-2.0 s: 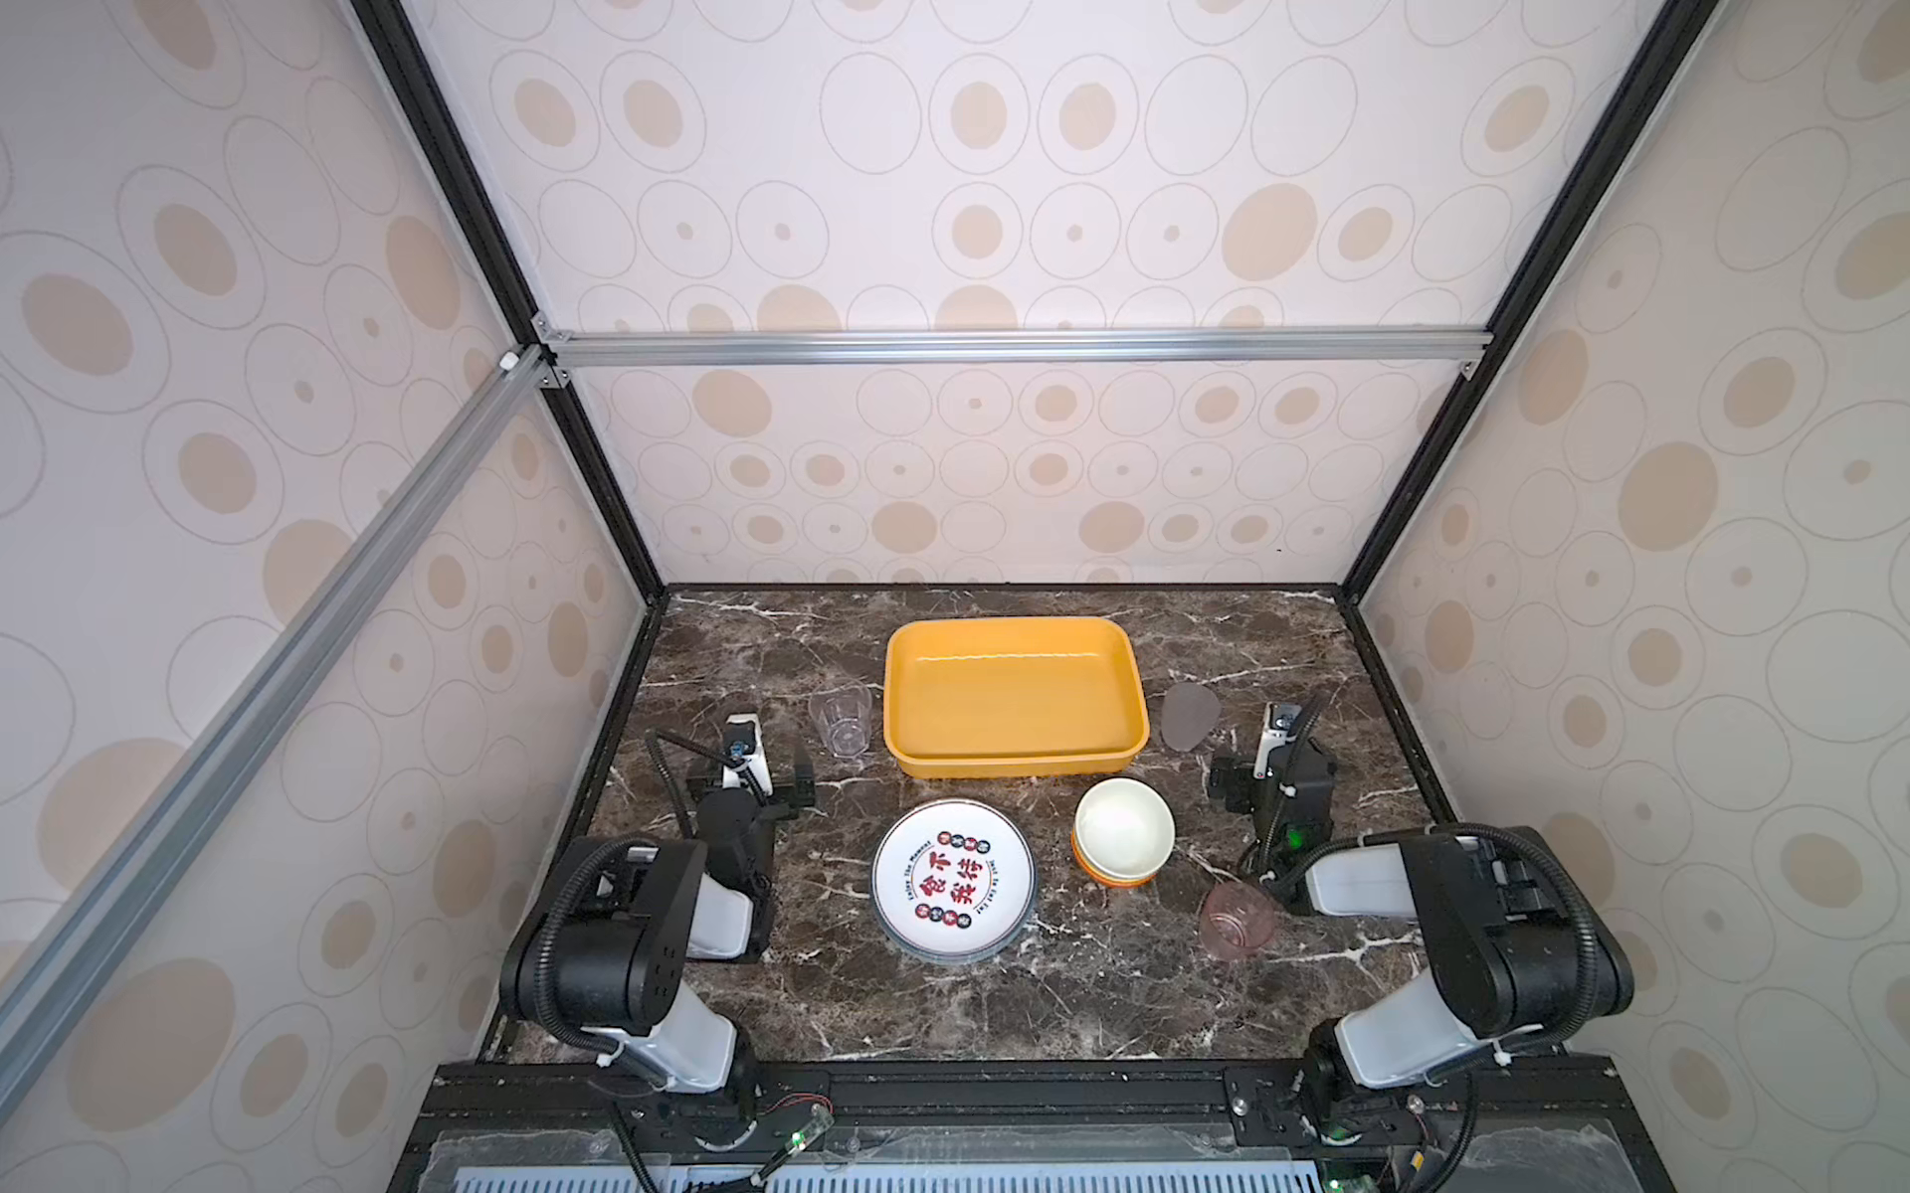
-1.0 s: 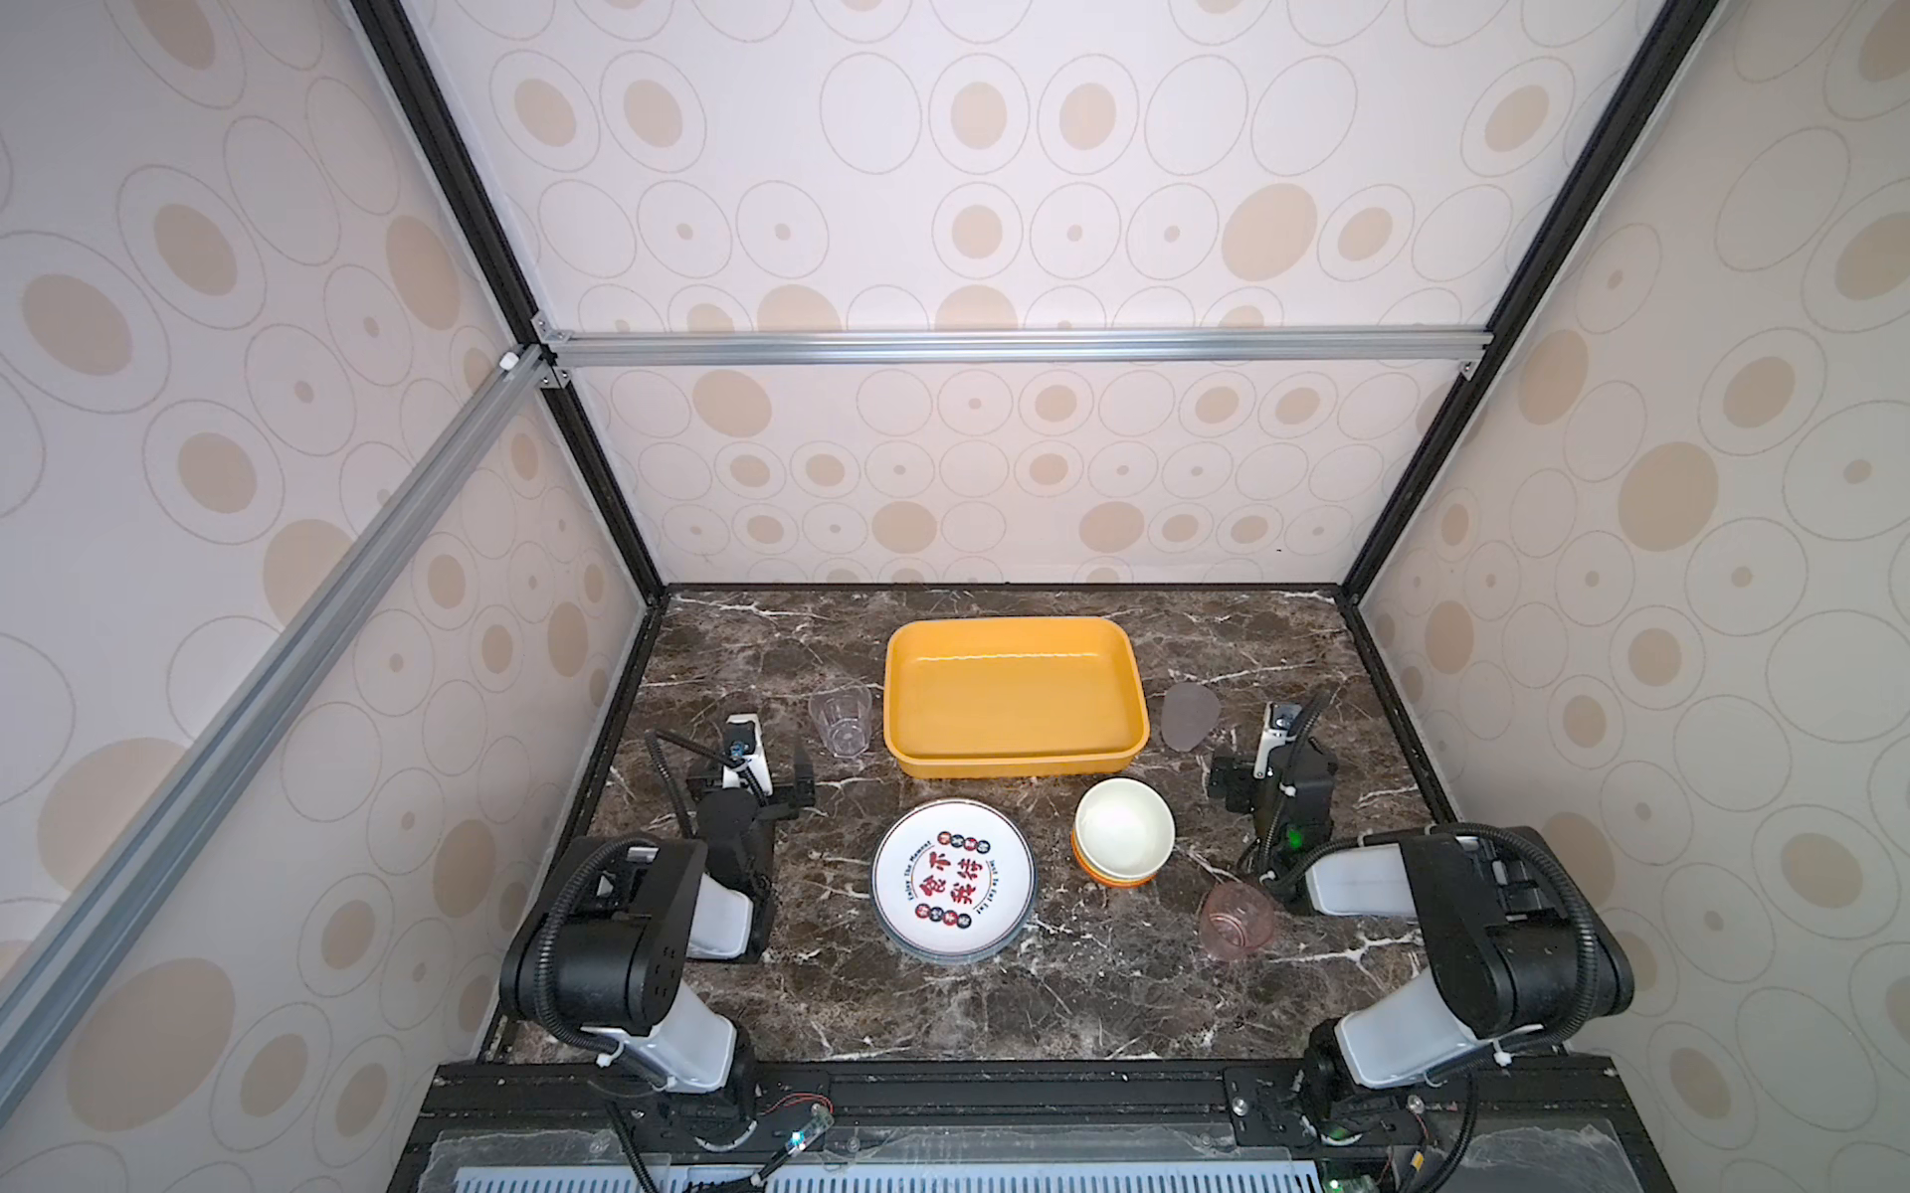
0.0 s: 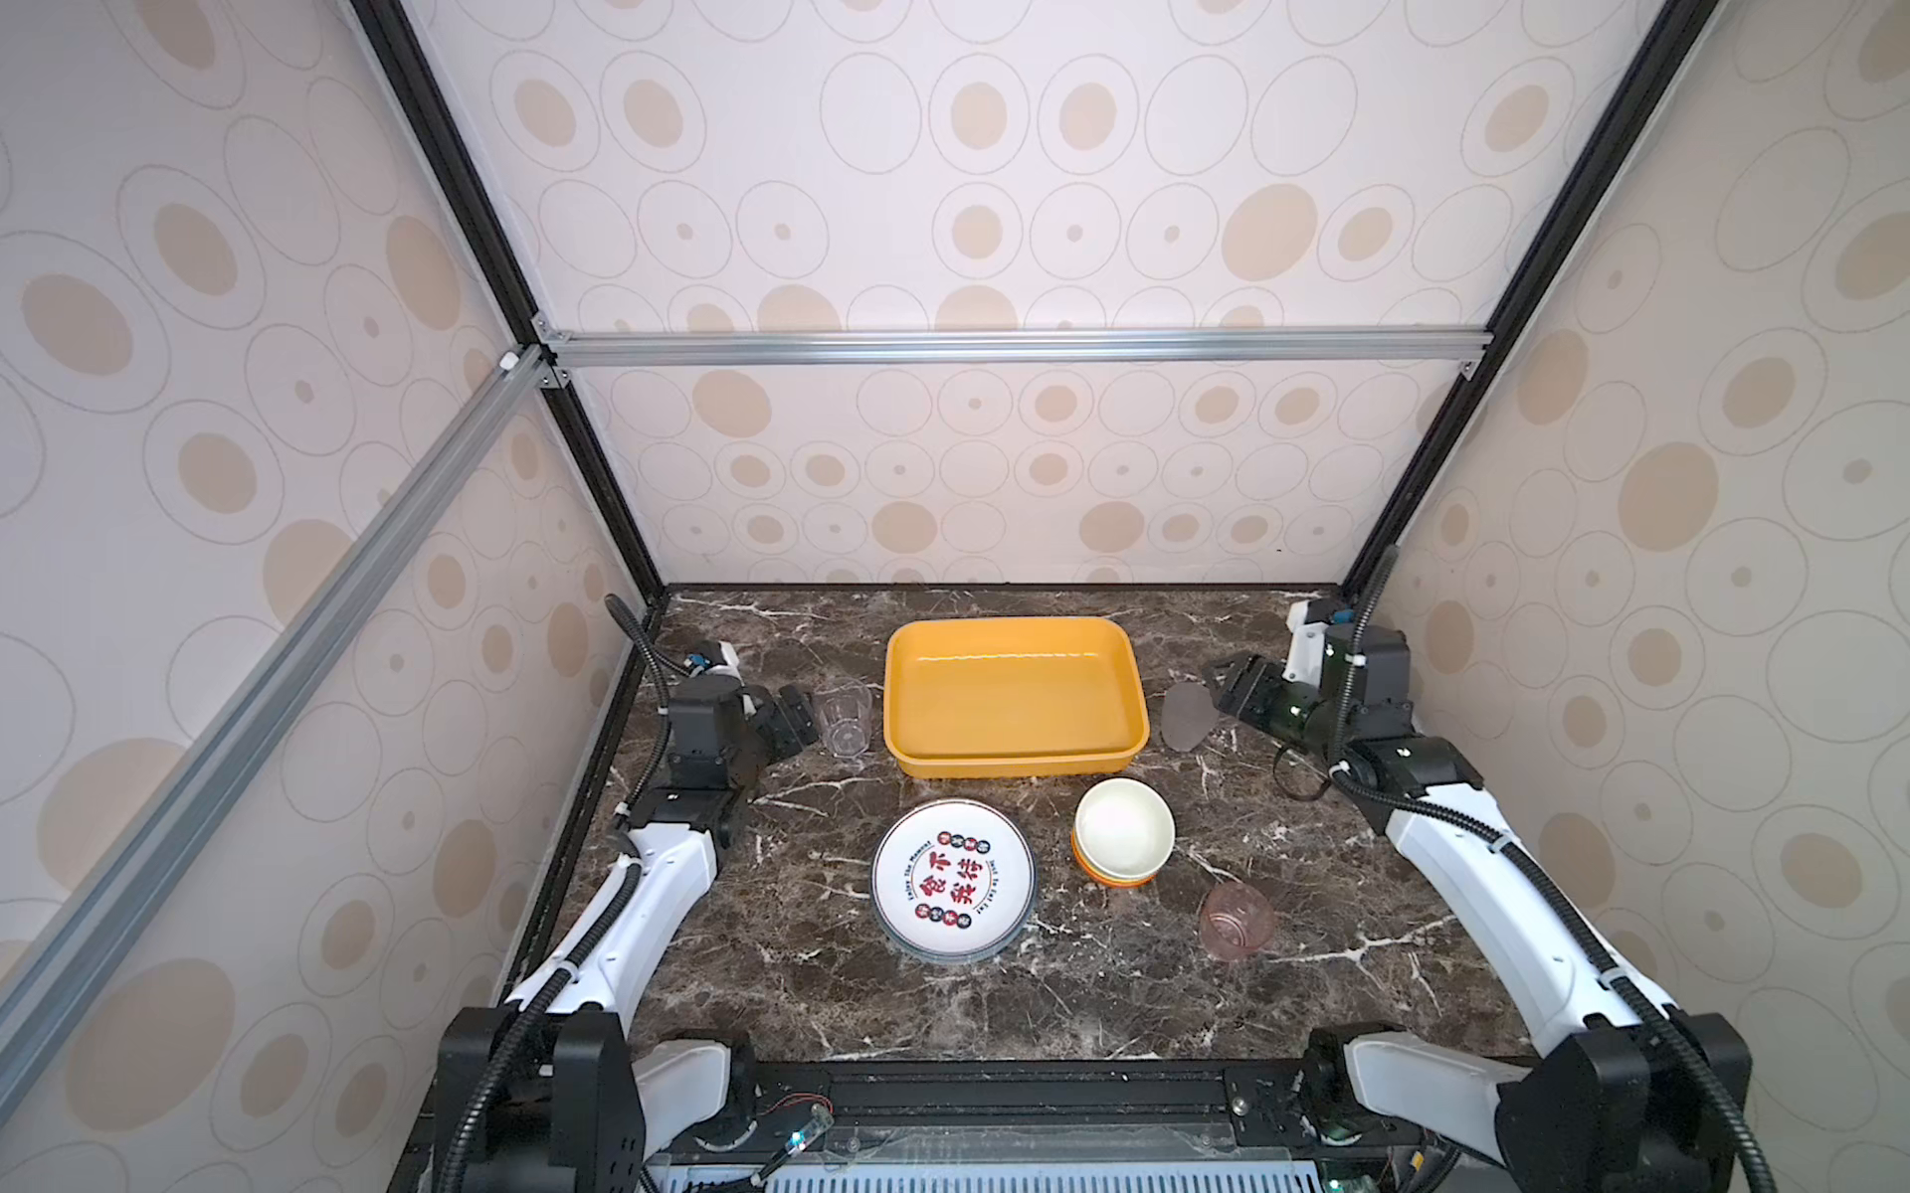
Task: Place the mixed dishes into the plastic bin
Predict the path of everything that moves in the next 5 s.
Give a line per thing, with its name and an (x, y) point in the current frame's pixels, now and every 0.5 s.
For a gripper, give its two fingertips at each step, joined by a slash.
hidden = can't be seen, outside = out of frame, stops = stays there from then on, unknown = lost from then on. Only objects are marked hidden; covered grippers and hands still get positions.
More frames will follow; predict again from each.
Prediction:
robot's left gripper: (748, 719)/(808, 692) (803, 789)/(839, 770) (831, 857)/(863, 838) (841, 874)/(874, 853) (845, 879)/(878, 858) (847, 883)/(879, 863) (848, 885)/(879, 864) (849, 886)/(878, 867) (850, 890)/(876, 873) (855, 888)/(867, 880) (861, 878)/(864, 876)
robot's right gripper: (1205, 665)/(1243, 682) (1060, 718)/(1091, 724) (985, 801)/(1027, 800) (975, 826)/(1021, 821) (968, 834)/(1016, 831) (969, 837)/(1019, 835) (972, 840)/(1015, 838) (975, 842)/(1008, 840) (975, 848)/(995, 847) stops

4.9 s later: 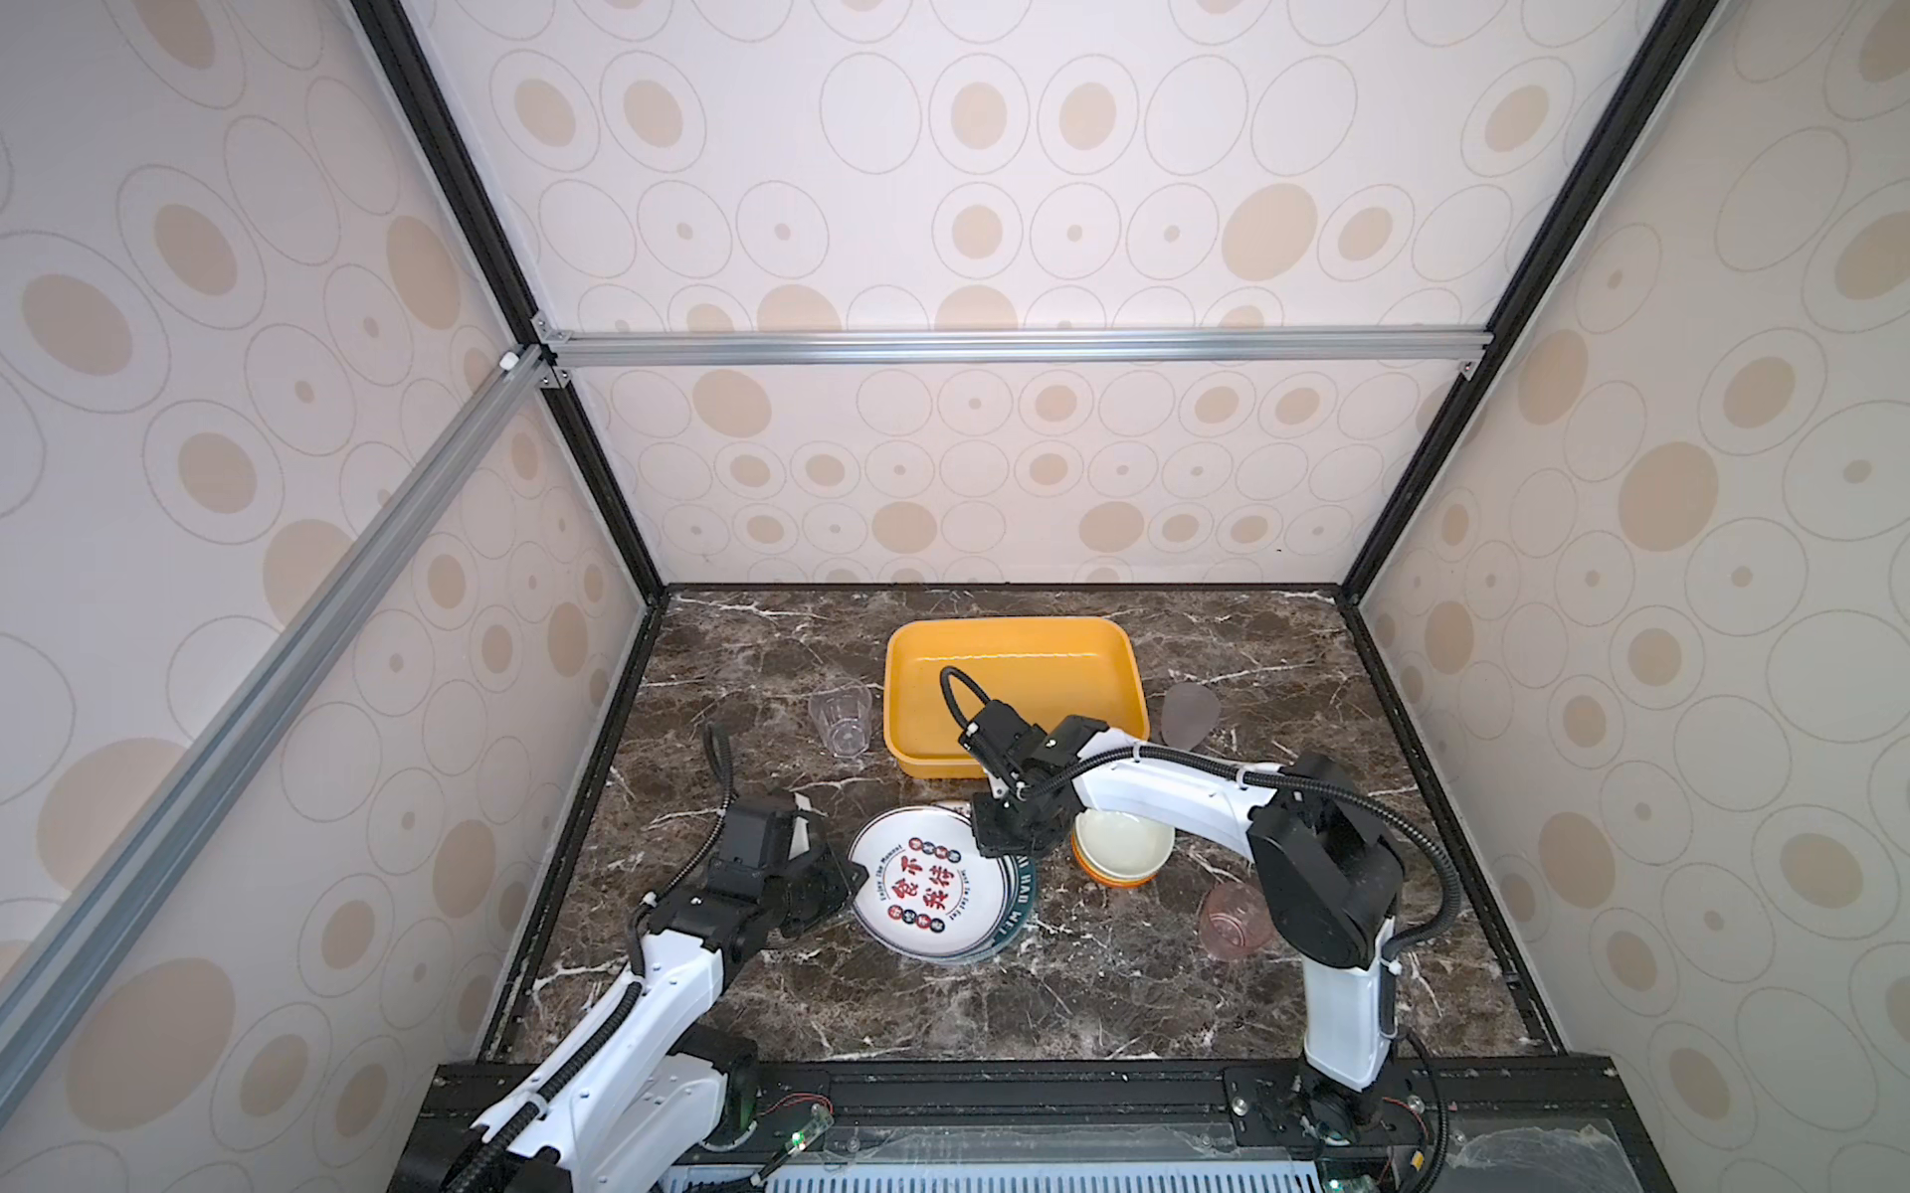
white plate with red characters: (928, 880) (926, 860) (934, 826) (952, 781) (961, 761) (974, 742) (981, 718) (977, 696) stops
robot's left gripper: (862, 877)/(865, 875) (859, 862)/(861, 860) (865, 823)/(868, 821) (884, 783)/(886, 781) (891, 763)/(893, 761) (886, 754)/(901, 738) (869, 759)/(898, 731) (860, 767)/(892, 738) stops
robot's right gripper: (973, 849)/(992, 849) (970, 820)/(993, 820) (1011, 781)/(1036, 787) (1023, 758)/(1041, 769) (1019, 748)/(1022, 750) (1037, 740)/(1038, 741) (1040, 706)/(1041, 707) (1031, 681)/(1032, 682) (1024, 679)/(1025, 680) stops

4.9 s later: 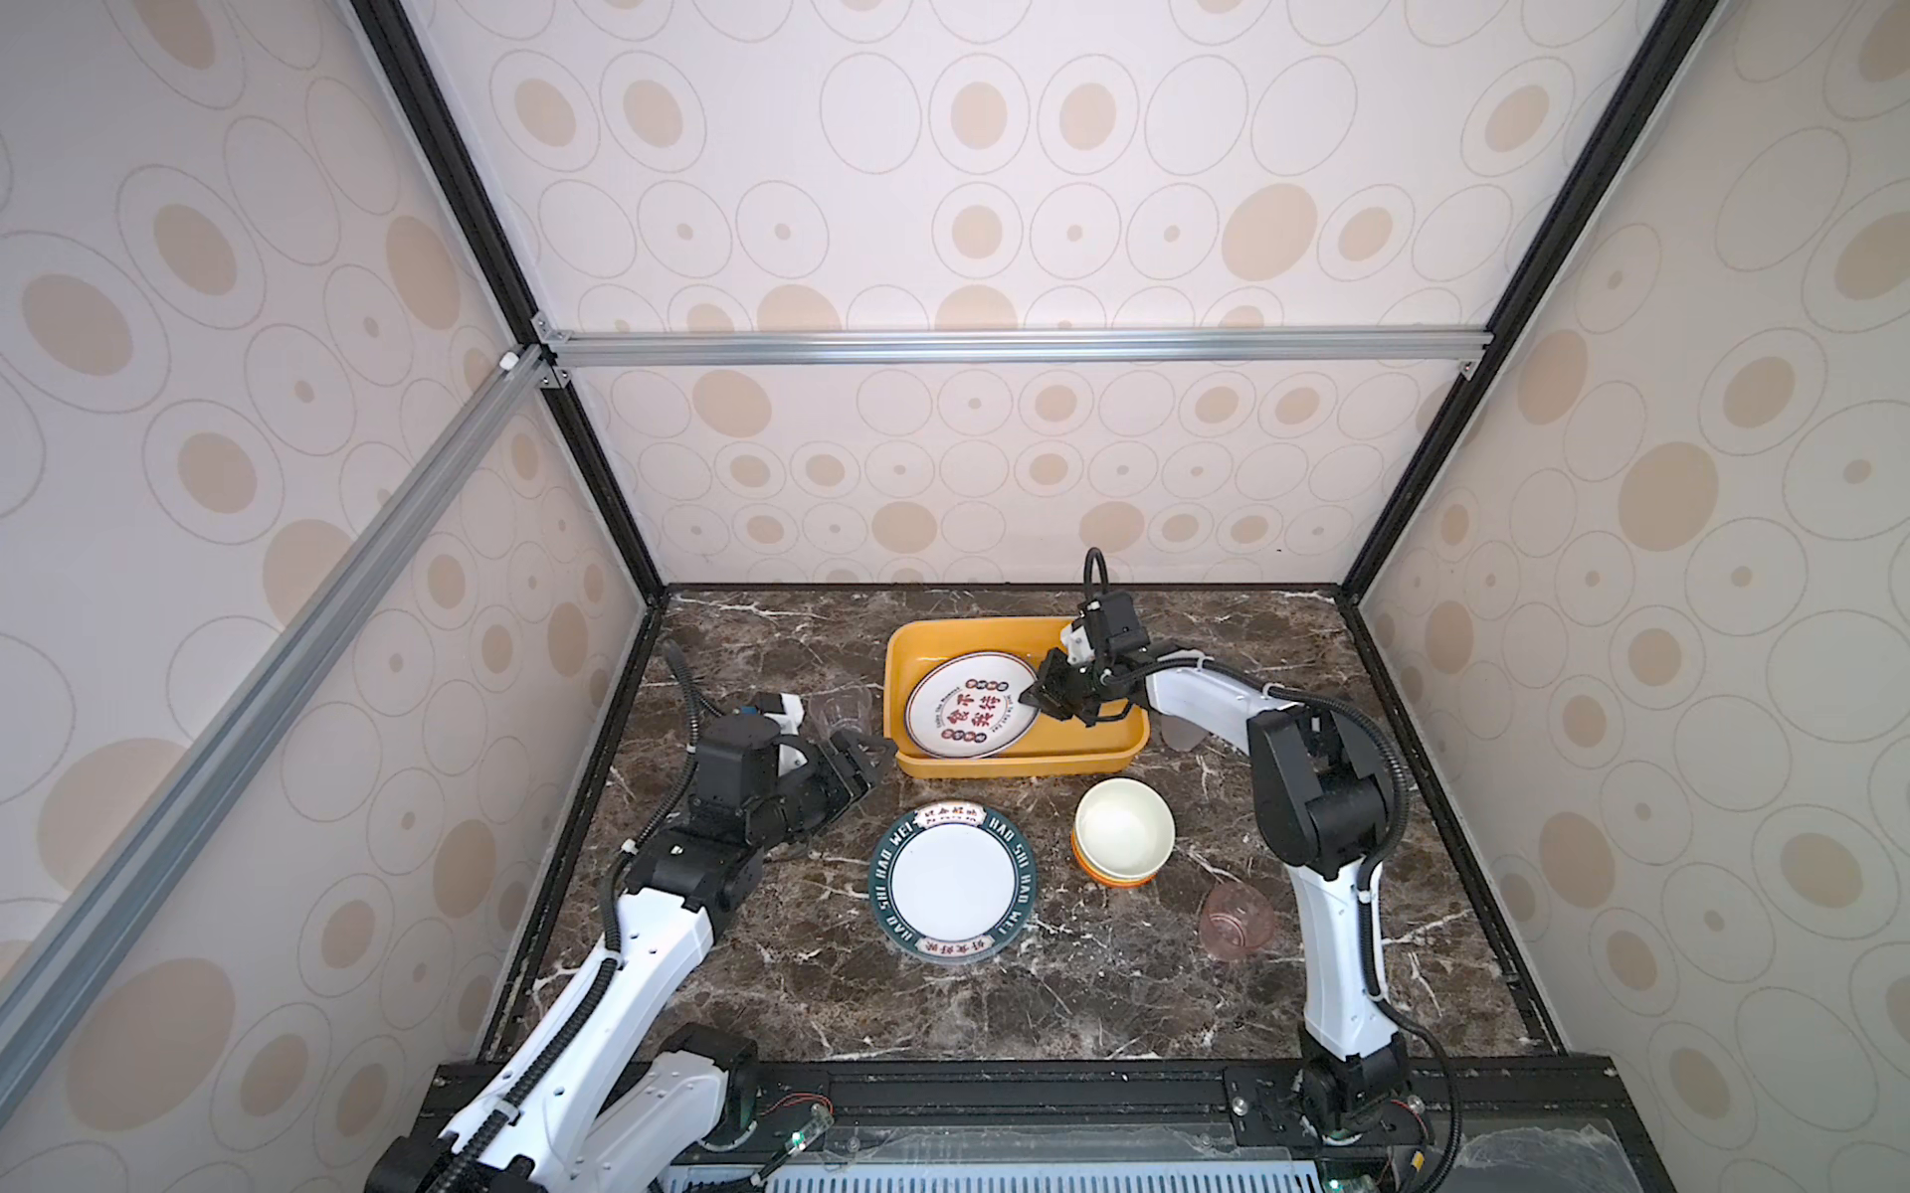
robot's left gripper: (860, 778)/(893, 747) (860, 783)/(893, 752) (861, 784)/(894, 752) (861, 793)/(894, 761) (858, 806)/(891, 775) (858, 817)/(892, 789) (852, 851)/(888, 822) (852, 871)/(887, 844) (855, 877)/(886, 853) stops
robot's right gripper: (1020, 693)/(1022, 694) (1017, 692)/(1019, 693) (1013, 687)/(1024, 696) (1030, 688)/(1044, 699) (1047, 663)/(1062, 673) (1036, 703)/(1062, 714) (995, 774)/(1031, 776) (985, 808)/(1026, 803) (986, 821)/(1027, 815) (981, 828)/(1020, 823) (978, 838)/(1016, 832)

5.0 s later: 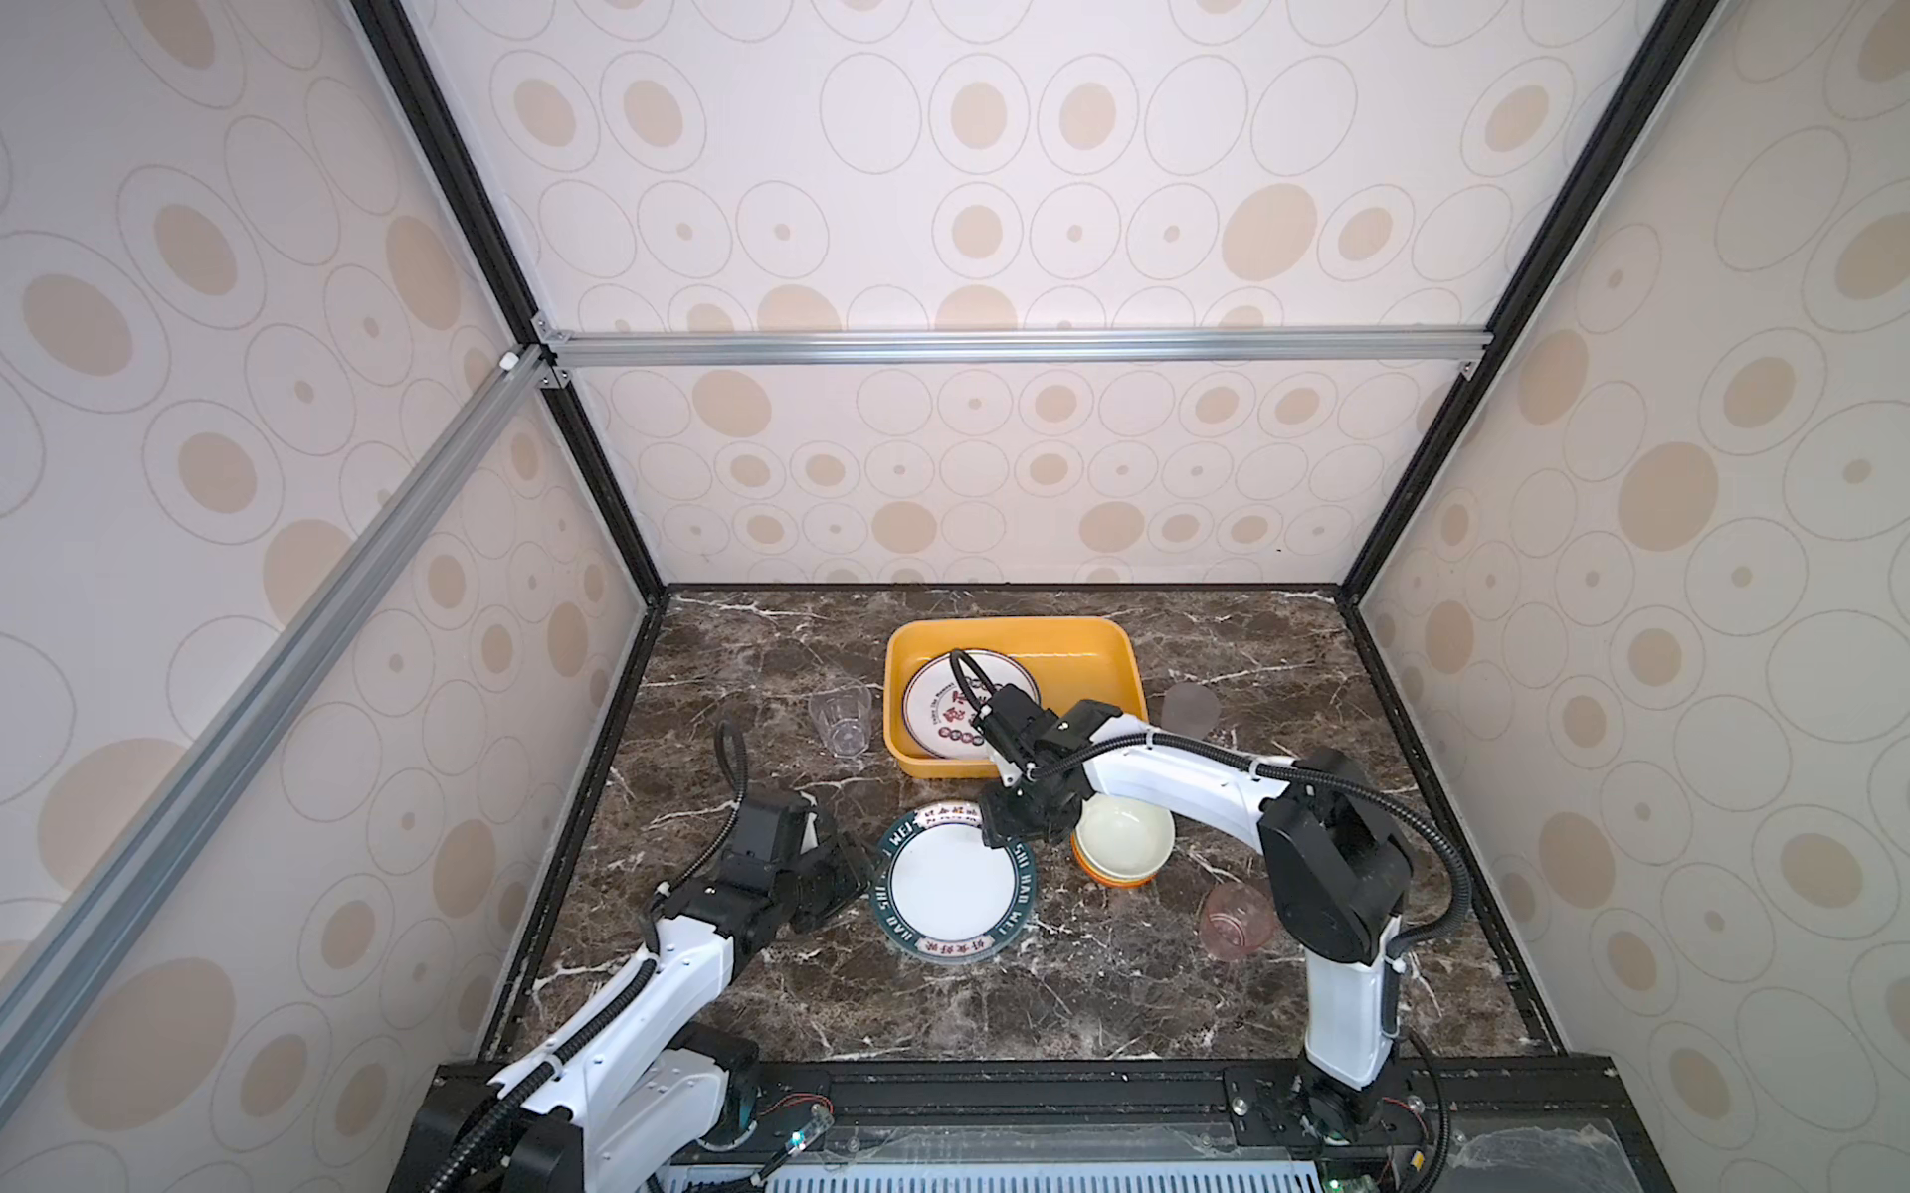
green-rimmed plate: (952, 880) (951, 880) (946, 880) (942, 883) (936, 886) (931, 884) (933, 873) (935, 860) (944, 825) (953, 804) (962, 784)
robot's left gripper: (857, 884)/(888, 861) (857, 891)/(886, 869) (858, 893)/(885, 872) (858, 893)/(884, 873) (859, 893)/(883, 874) (862, 893)/(876, 882) (871, 877)/(874, 874) (870, 857)/(873, 854) (876, 821)/(879, 818) (893, 785)/(896, 782) (897, 778)/(900, 776)
robot's right gripper: (978, 838)/(1016, 832) (981, 838)/(1011, 833) (982, 839)/(1008, 835) (979, 840)/(1004, 837) (975, 844)/(995, 842) (977, 845)/(991, 843) (972, 845)/(995, 842) (971, 813)/(998, 810) (1009, 774)/(1035, 778) (1026, 757)/(1046, 766) (1023, 751)/(1031, 756)

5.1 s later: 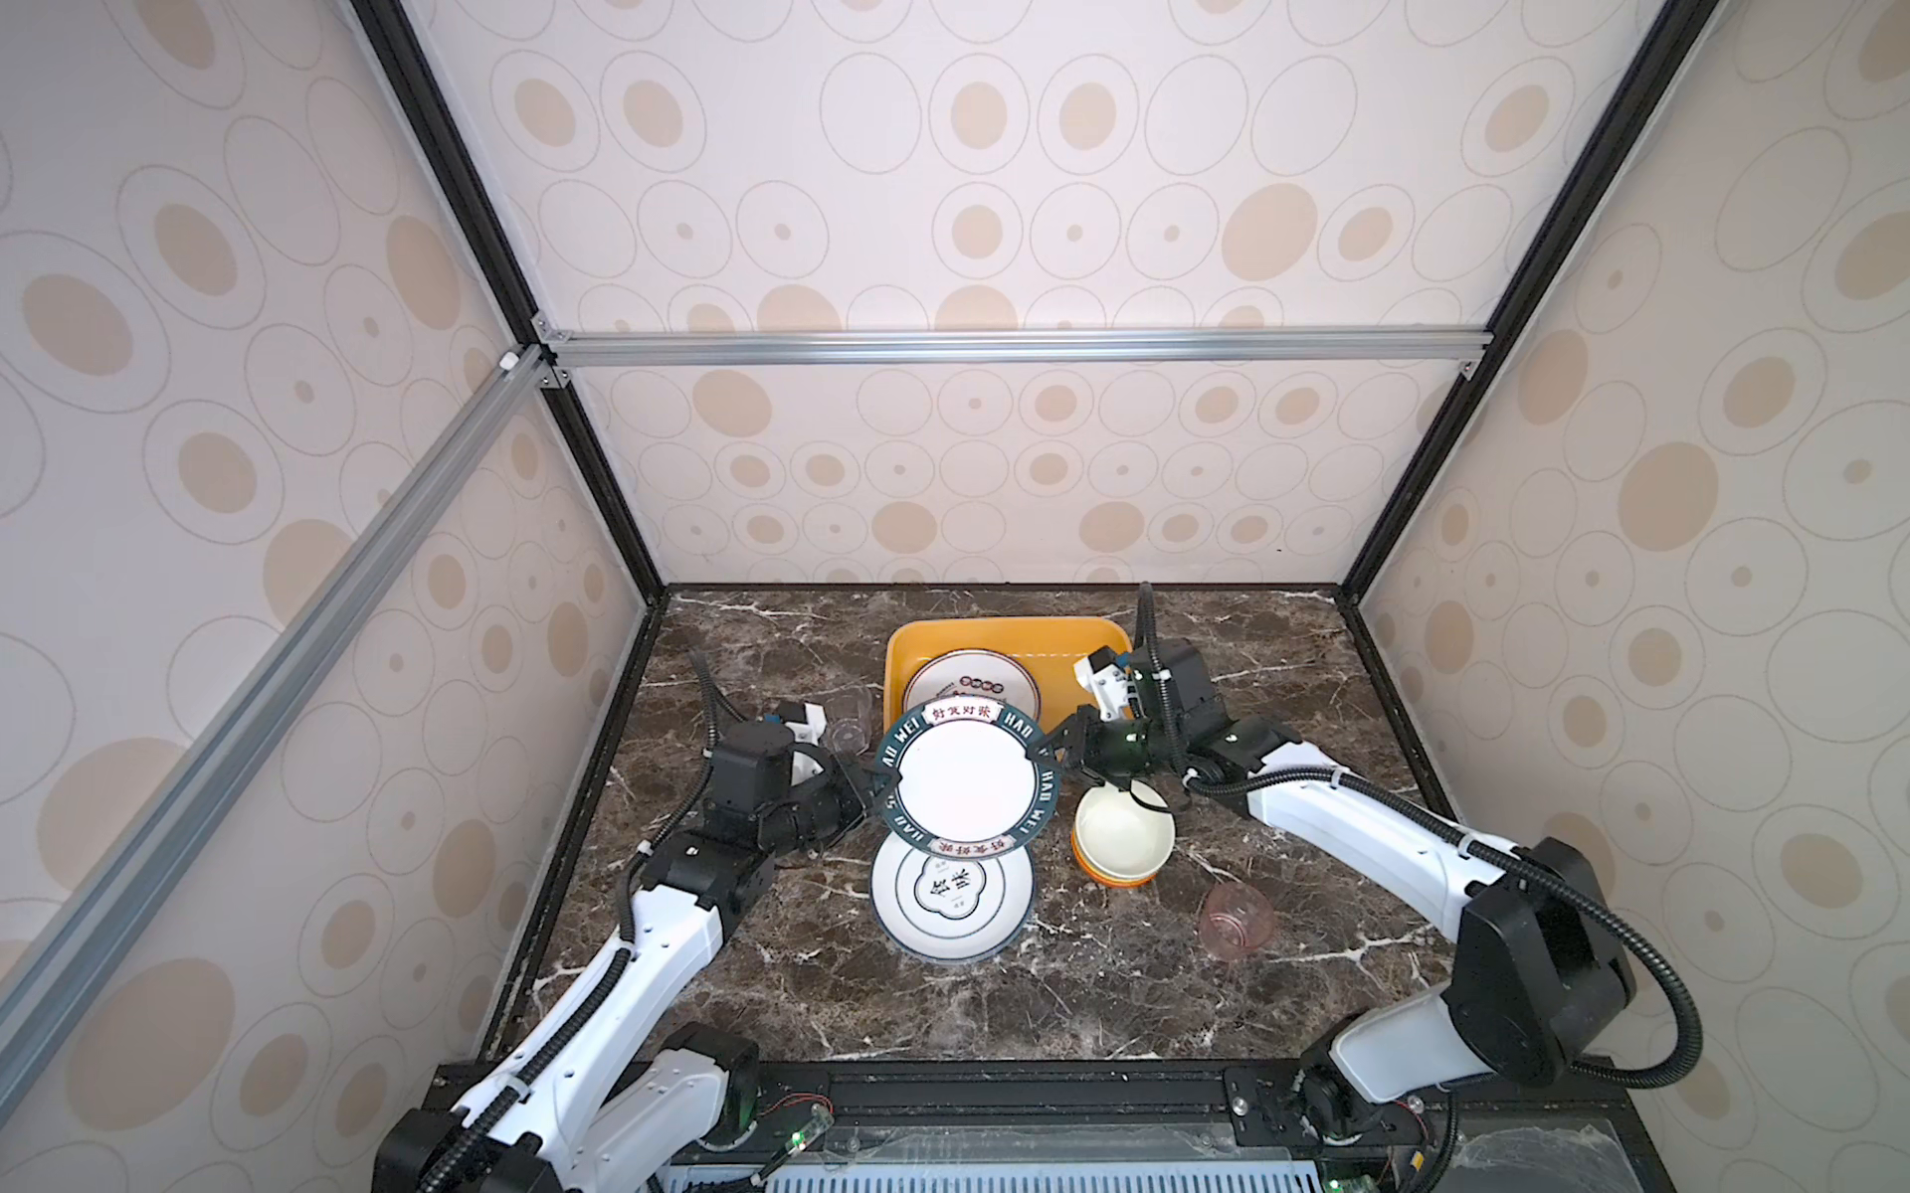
green-rimmed plate: (964, 778) (970, 775) (985, 752) (988, 707) (984, 700) stops
robot's left gripper: (897, 778)/(900, 776) (890, 781)/(907, 765) (882, 780)/(905, 758) (877, 797)/(901, 775) (874, 800)/(899, 777) stops
robot's right gripper: (1026, 752)/(1030, 754) (1032, 746)/(1033, 747) (1047, 725)/(1049, 726) (1047, 684)/(1049, 685) (1042, 681)/(1043, 683) (1037, 676)/(1039, 677) (1034, 666)/(1036, 668) (1031, 670)/(1033, 671) (1030, 671)/(1032, 673) stops

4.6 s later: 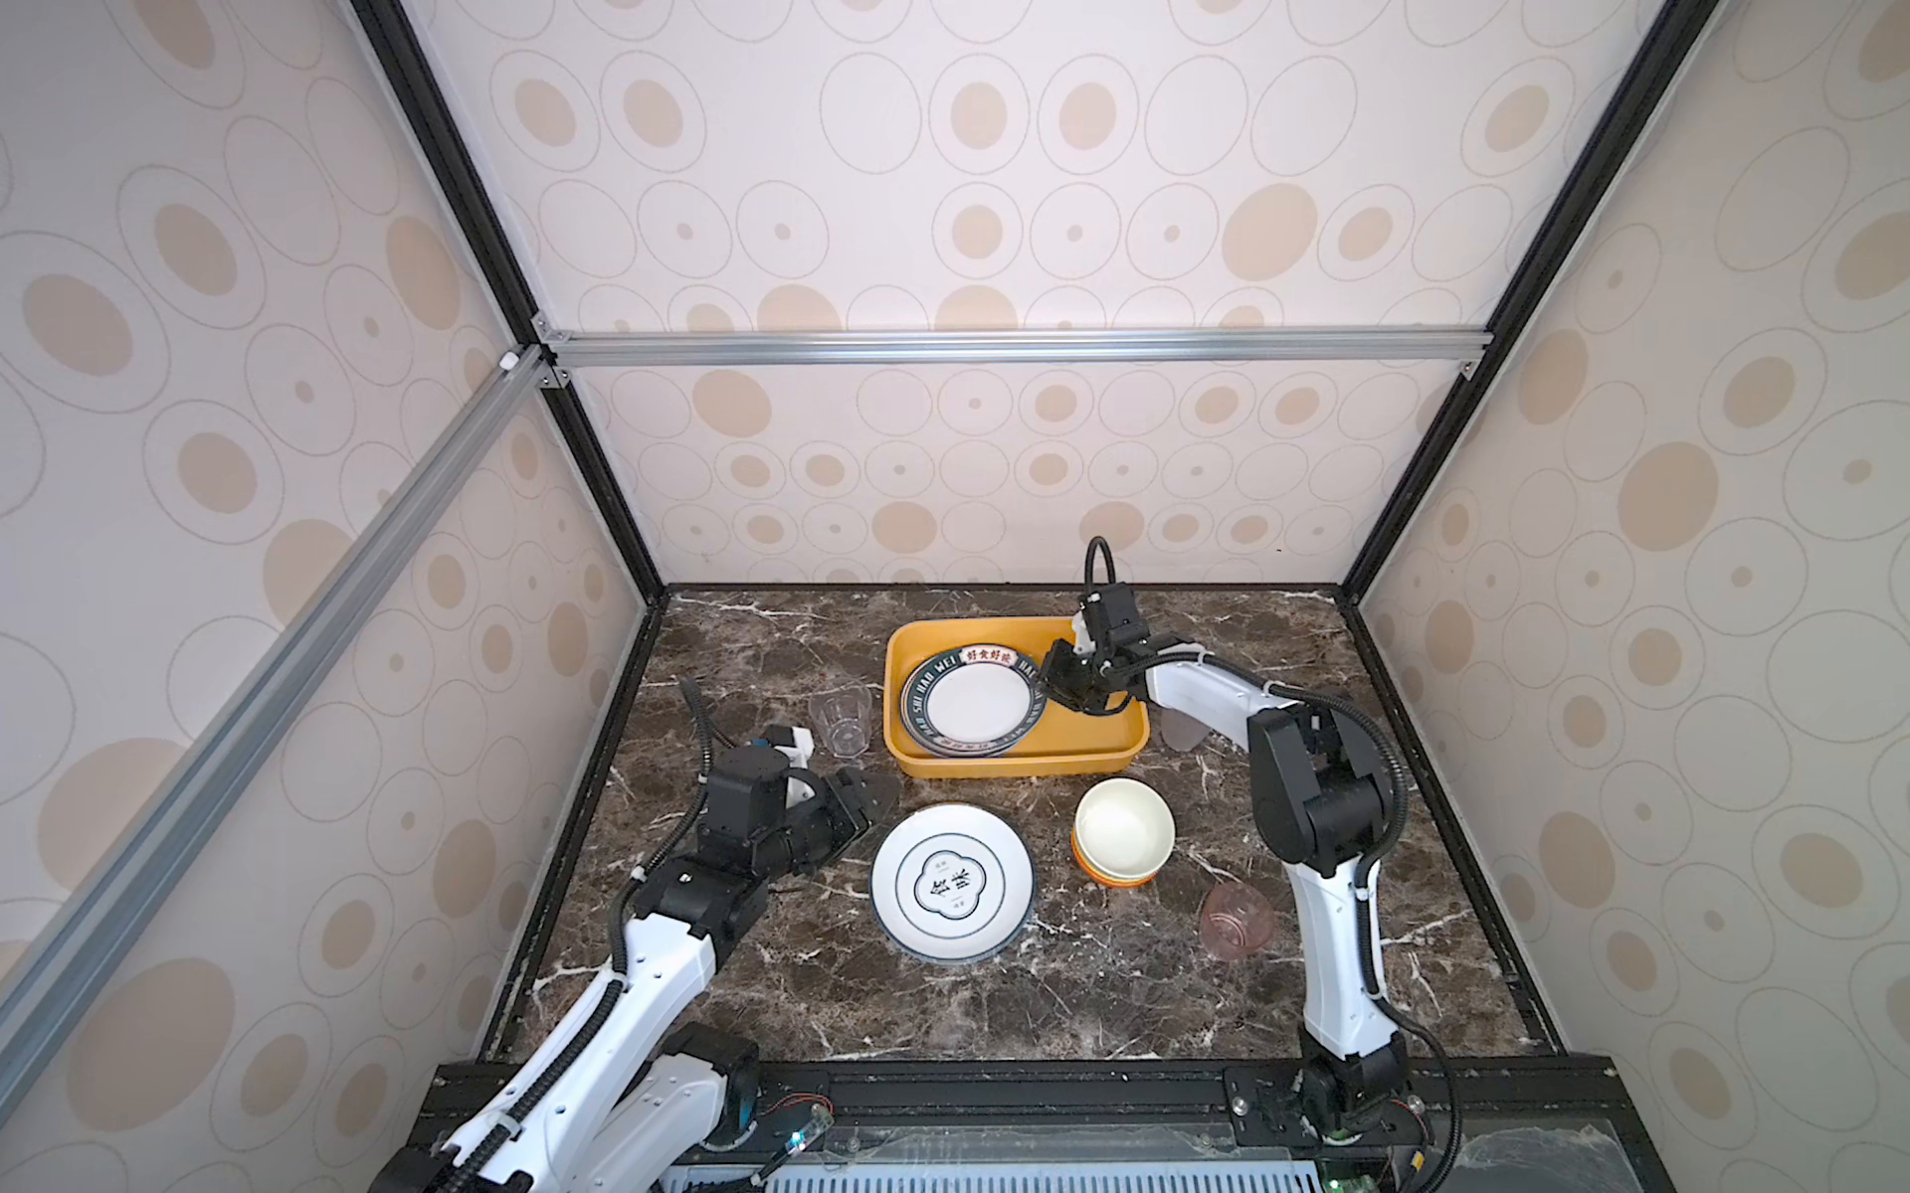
robot's left gripper: (873, 809)/(898, 786) (872, 816)/(897, 791) (870, 822)/(896, 798) (862, 836)/(891, 812) (858, 846)/(888, 823) (854, 866)/(885, 842) (853, 889)/(883, 865) stops
robot's right gripper: (1030, 676)/(1041, 683) (1032, 678)/(1043, 684) (1040, 671)/(1054, 679) (1041, 679)/(1057, 686) (1027, 726)/(1046, 730) (996, 790)/(1025, 792) (987, 826)/(1020, 826) stops

